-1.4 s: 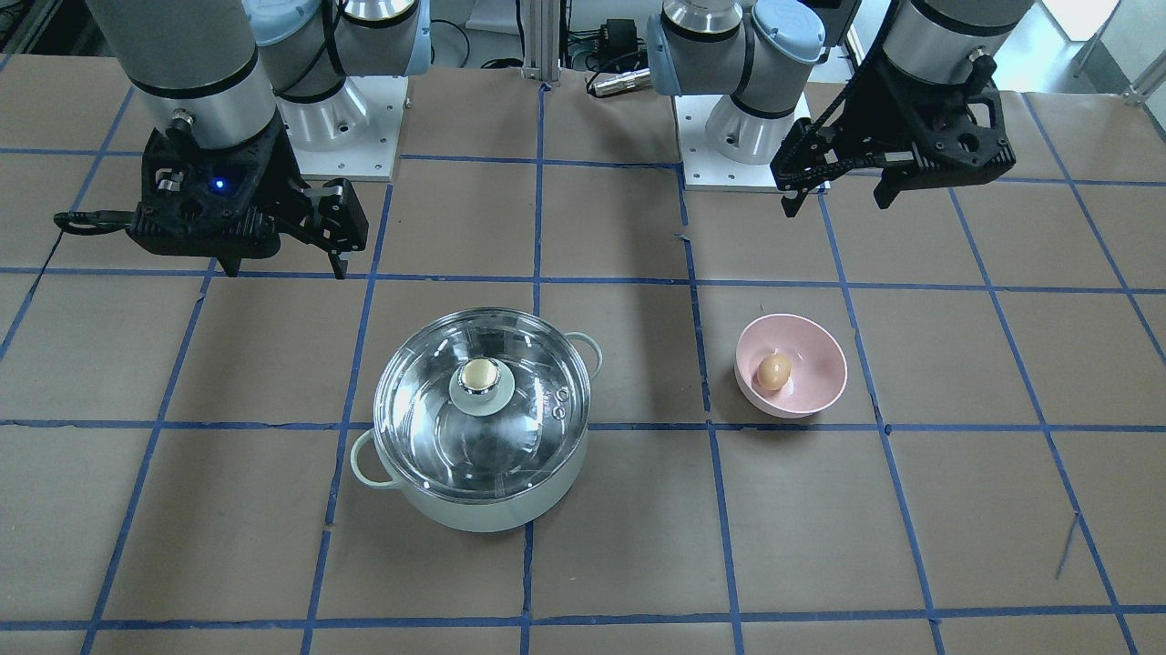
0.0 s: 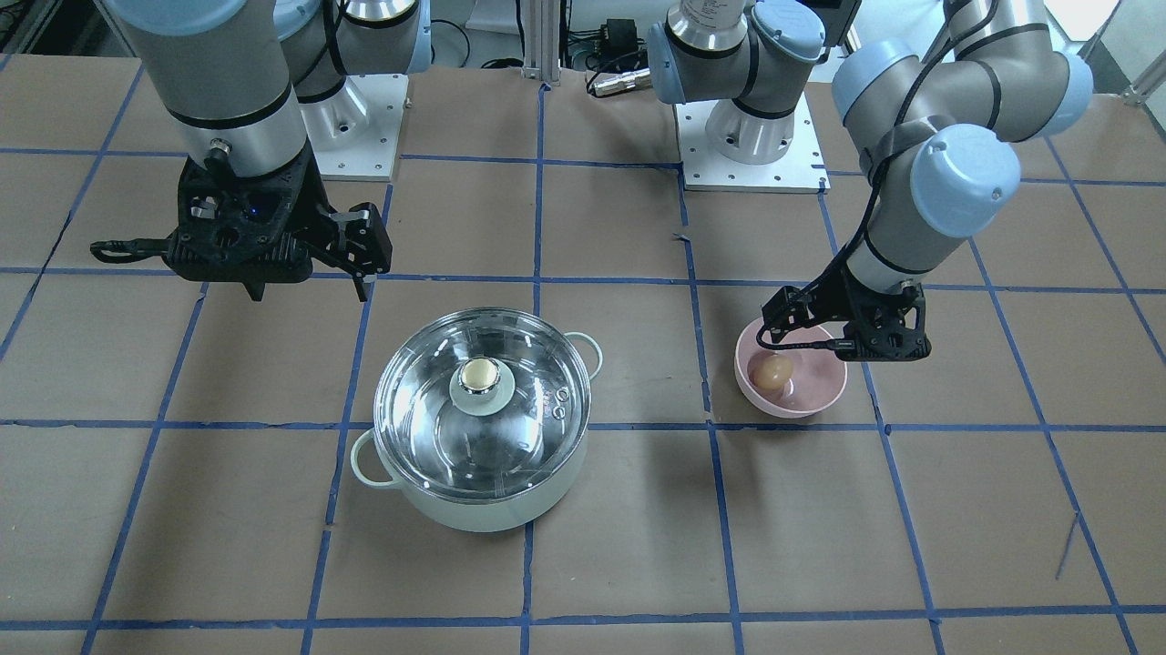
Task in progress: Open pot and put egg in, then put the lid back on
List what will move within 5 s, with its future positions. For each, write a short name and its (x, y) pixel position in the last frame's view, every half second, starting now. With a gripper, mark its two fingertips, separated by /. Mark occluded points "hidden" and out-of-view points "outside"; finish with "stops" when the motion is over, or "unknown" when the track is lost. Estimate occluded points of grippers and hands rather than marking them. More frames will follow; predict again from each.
glass pot lid: (481, 402) (481, 402) (481, 402) (481, 402) (481, 402) (481, 402) (481, 402) (481, 402) (481, 402) (464, 397) (414, 381)
robot's left gripper: (835, 344)/(769, 347) (823, 367)/(758, 363) (822, 382)/(757, 370) (807, 382)/(744, 363) (800, 383)/(739, 364) (800, 388)/(741, 362) (801, 392)/(745, 360) (803, 398)/(748, 364) (802, 403)/(751, 363) (798, 405)/(751, 361) (793, 404)/(751, 365)
robot's right gripper: (342, 325)/(234, 327) (379, 341)/(271, 347) (462, 379)/(360, 388) (500, 392)/(406, 401) (507, 402)/(418, 412) (508, 410)/(424, 419) (509, 413)/(428, 422) (507, 412)/(429, 421) (500, 412)/(432, 418) (490, 416)/(445, 421) (486, 416)/(438, 421)

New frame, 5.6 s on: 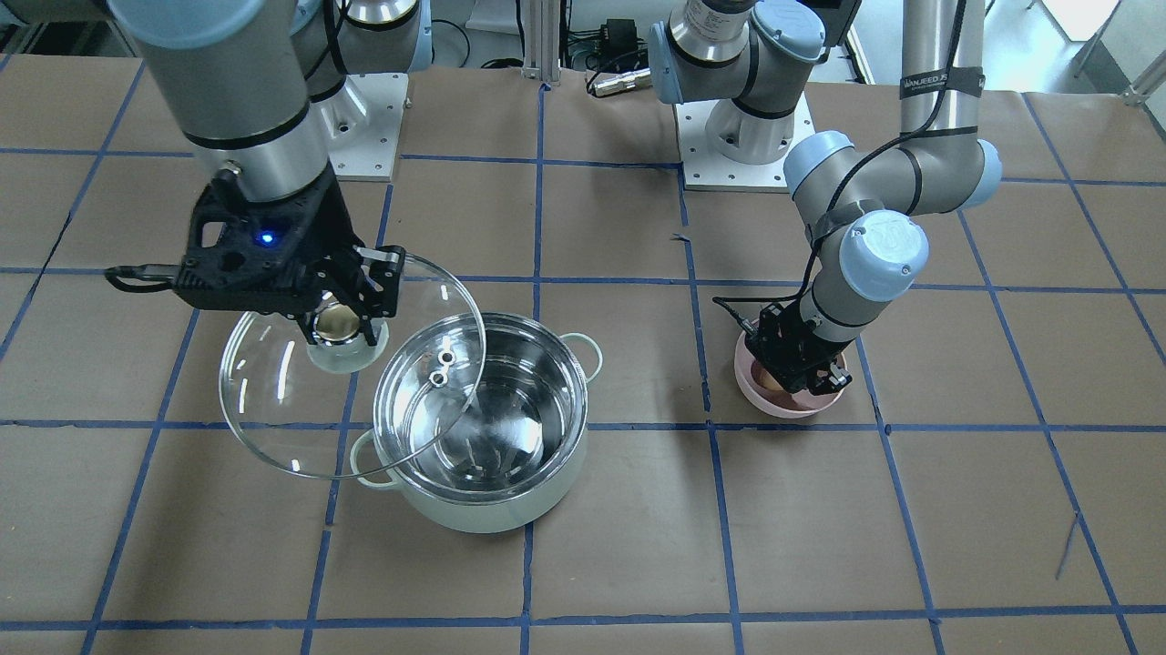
glass pot lid: (352, 362) (324, 355) (297, 348) (269, 343) (231, 349) (216, 352) (201, 354) (188, 357) (189, 357) (238, 356) (369, 364)
brown egg: (769, 377) (774, 373) (779, 370) (774, 367) (692, 366) (638, 385) (584, 405) (536, 425) (539, 434) stops
robot's left gripper: (782, 399)/(758, 377) (786, 400)/(762, 378) (803, 393)/(774, 373) (794, 383)/(760, 367) (719, 377)/(680, 368) (610, 390)/(568, 382) (550, 427)/(509, 421) (550, 442)/(509, 437) (587, 430)/(512, 422) (744, 335)/(655, 332) (821, 212)/(736, 214)
robot's right gripper: (364, 373)/(306, 374) (277, 359)/(215, 357) (275, 353)/(215, 351) (264, 356)/(205, 354) (216, 366)/(156, 365) (172, 376)/(112, 377) (161, 380)/(102, 381) (158, 381)/(99, 382) (157, 381)/(98, 383) (189, 374)/(129, 377) (382, 378)/(325, 384)

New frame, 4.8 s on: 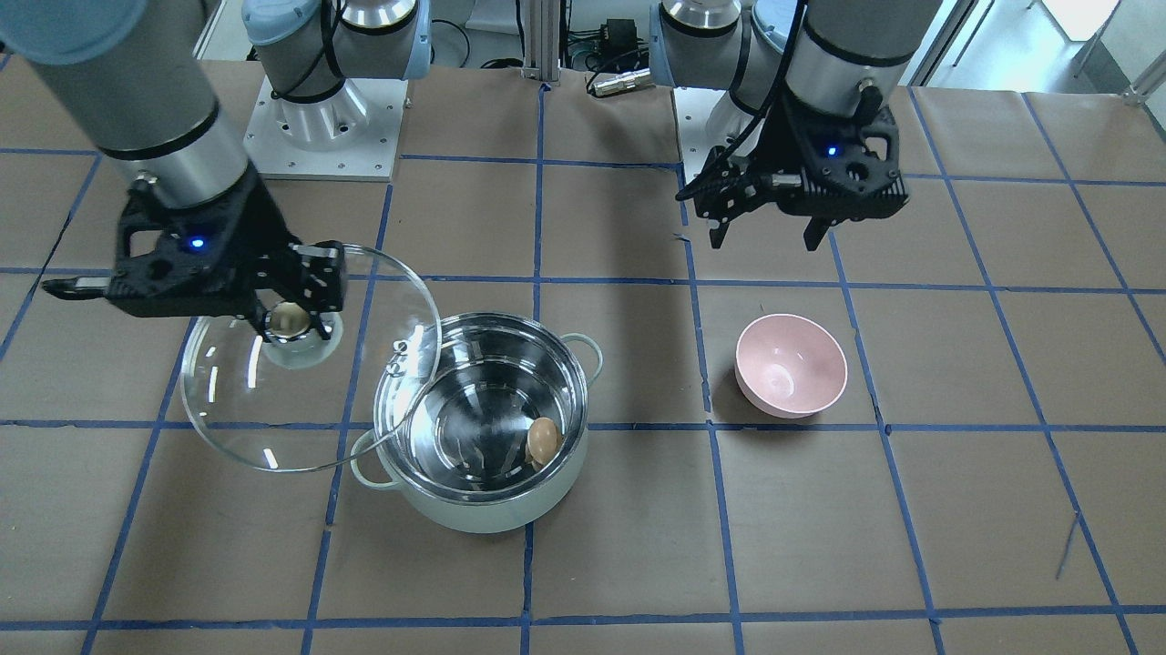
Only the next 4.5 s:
glass pot lid: (310, 355) (431, 374) (486, 387) (490, 395) (485, 403) (480, 410) stops
robot's left gripper: (797, 260)/(711, 260) (832, 199)/(748, 202) (850, 201)/(763, 205) (860, 206)/(770, 205) stops
robot's right gripper: (288, 368)/(230, 372) (457, 385)/(403, 393) (509, 385)/(460, 395) (508, 397)/(460, 406) (500, 408)/(452, 417) (491, 412)/(443, 421) (491, 425)/(440, 435) (491, 426)/(432, 438) (473, 436)/(405, 447) (322, 419)/(207, 422)

